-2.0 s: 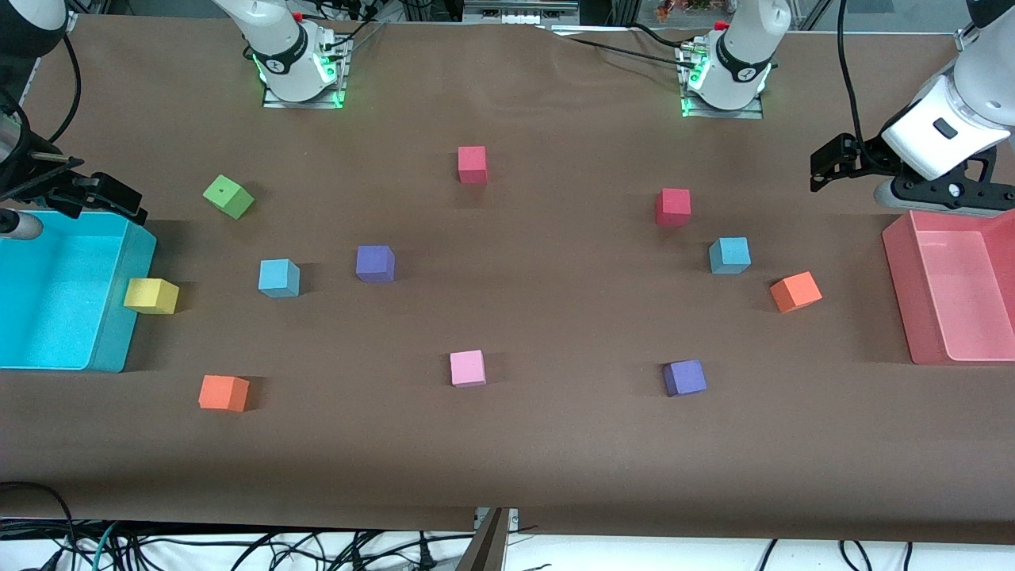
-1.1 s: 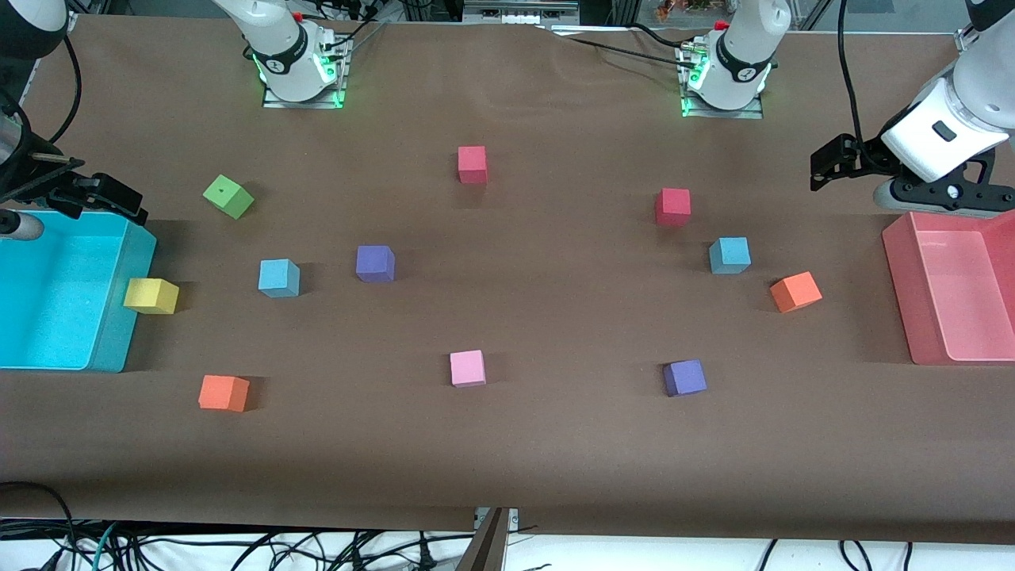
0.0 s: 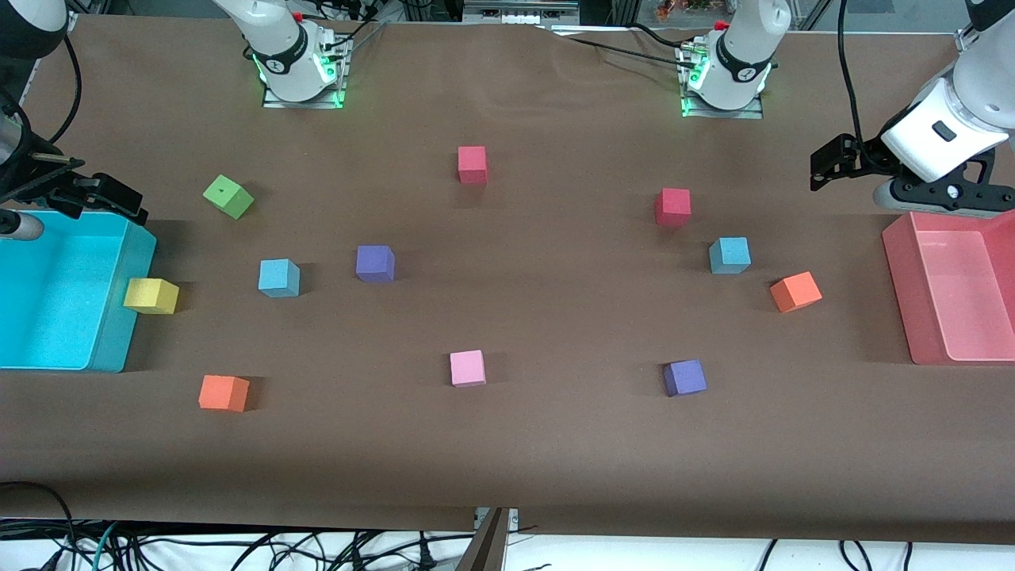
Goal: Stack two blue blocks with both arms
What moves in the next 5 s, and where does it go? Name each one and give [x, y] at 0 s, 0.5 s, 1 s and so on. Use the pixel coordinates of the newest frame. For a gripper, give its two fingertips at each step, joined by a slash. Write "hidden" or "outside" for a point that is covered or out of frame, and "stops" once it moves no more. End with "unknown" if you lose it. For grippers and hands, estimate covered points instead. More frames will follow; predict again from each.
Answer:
robot's right gripper: [83, 214]/[142, 220] [83, 213]/[143, 220] [83, 213]/[143, 219] [84, 213]/[143, 219] [84, 212]/[143, 218] [85, 211]/[144, 218] [140, 241]/[193, 245] [230, 292]/[275, 293] [252, 285]/[293, 287] [255, 278]/[296, 280] [266, 277]/[290, 279]

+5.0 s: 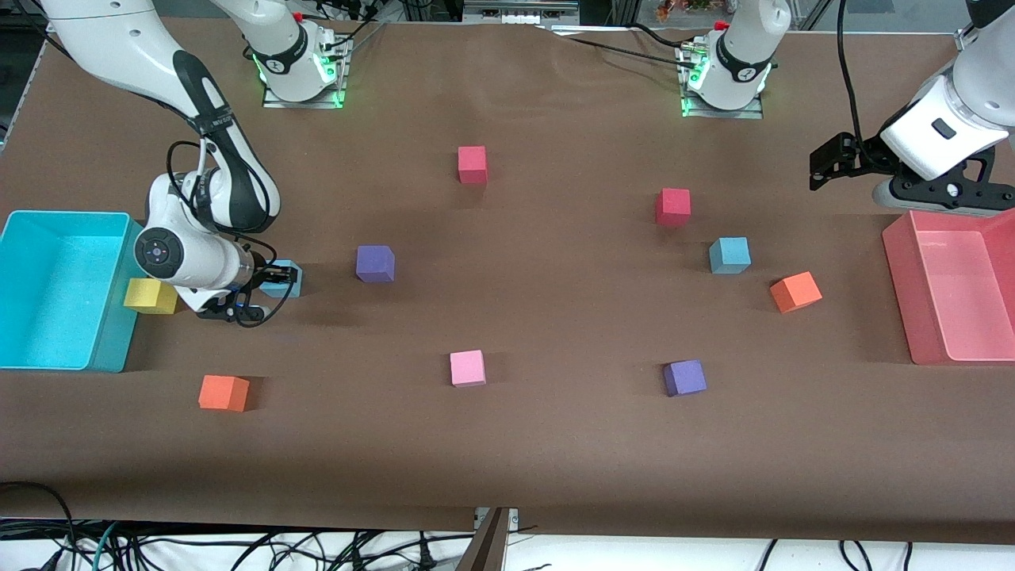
light blue block: [281, 279] [285, 284] hidden hidden hidden hidden hidden hidden hidden [519, 263] [519, 263]
robot's right gripper: [266, 277]/[290, 278] [266, 282]/[290, 283] [347, 276]/[372, 274] [438, 275]/[461, 273] [495, 264]/[517, 263] [500, 262]/[522, 261] [503, 261]/[525, 261] [499, 263]/[539, 263] [500, 267]/[542, 264] [469, 267]/[511, 252] [447, 289]/[482, 263]

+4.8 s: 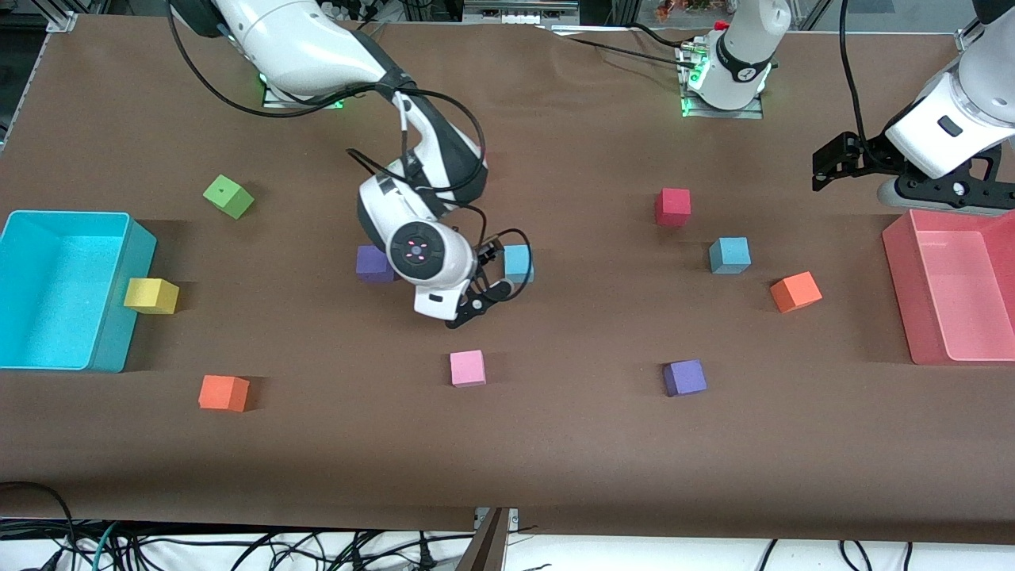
light blue block: [730, 255] [730, 255] [730, 255] [730, 255] [730, 255] [730, 255] [730, 255] [728, 255] [708, 250] [655, 240] [569, 235]
robot's left gripper: [816, 185]/[881, 192] [810, 202]/[872, 209] [768, 243]/[820, 248] [739, 267]/[785, 271] [724, 263]/[765, 266] [718, 262]/[758, 264] [715, 255]/[751, 257] [719, 254]/[740, 256] [723, 242]/[747, 246] [646, 230]/[672, 233] [552, 224]/[577, 224]
robot's right gripper: [450, 282]/[488, 259] [443, 294]/[473, 263] [463, 279]/[489, 245] [447, 266]/[464, 224] [457, 264]/[461, 220] [470, 271]/[472, 230] [482, 270]/[486, 230] [492, 270]/[497, 230] [495, 269]/[499, 229] [490, 267]/[494, 227] [485, 268]/[490, 228]

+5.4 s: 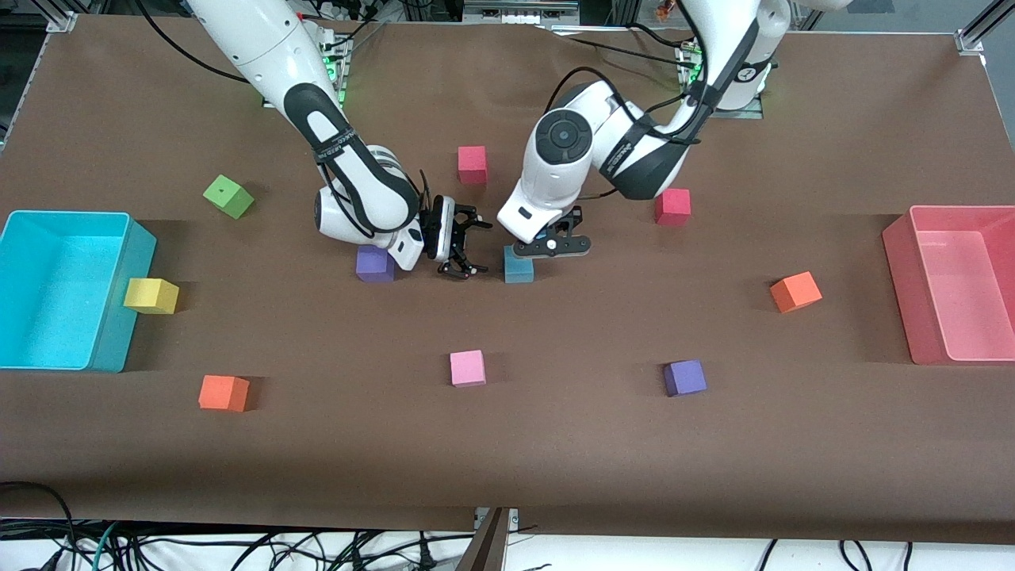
robot's left gripper: [523, 233]/[548, 232] [508, 245]/[531, 243] [507, 247]/[530, 244] [505, 247]/[528, 245] [492, 249]/[534, 246] [528, 263]/[574, 255] [698, 235]/[754, 236] [805, 187]/[864, 192] [807, 188]/[866, 192] [814, 198]/[874, 201] [820, 213]/[882, 215]
robot's right gripper: [485, 268]/[489, 228] [485, 268]/[489, 228] [485, 268]/[489, 228] [485, 268]/[489, 228] [485, 268]/[489, 228] [485, 268]/[490, 229] [478, 271]/[485, 230] [432, 256]/[443, 212] [311, 258]/[342, 221] [212, 255]/[265, 249] [67, 208]/[128, 217]

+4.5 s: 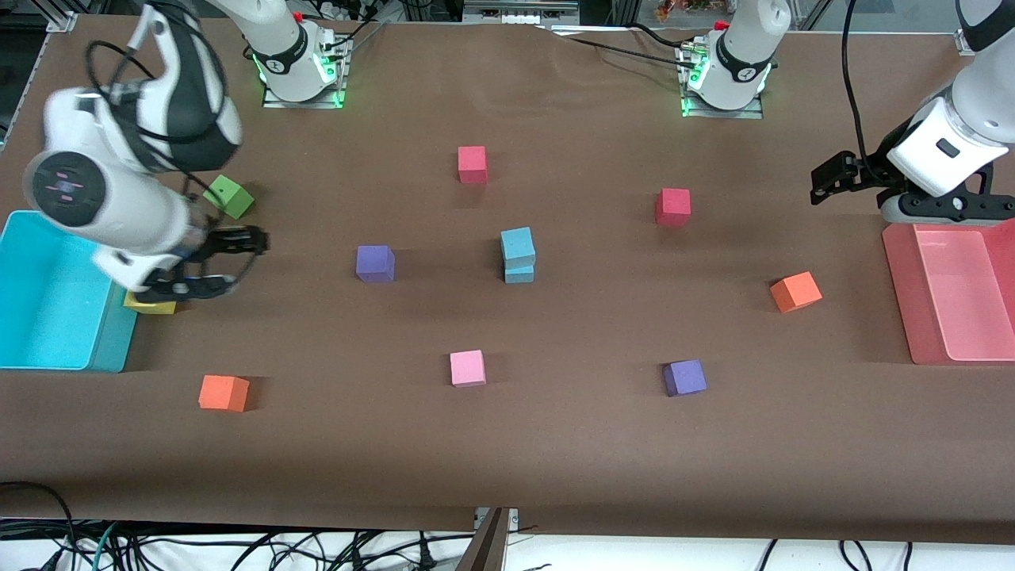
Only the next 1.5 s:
robot's left gripper: [814, 199]/[875, 202] [821, 213]/[882, 215] stops
robot's right gripper: [203, 255]/[257, 250] [67, 206]/[128, 215] [62, 191]/[121, 198] [63, 193]/[124, 199]

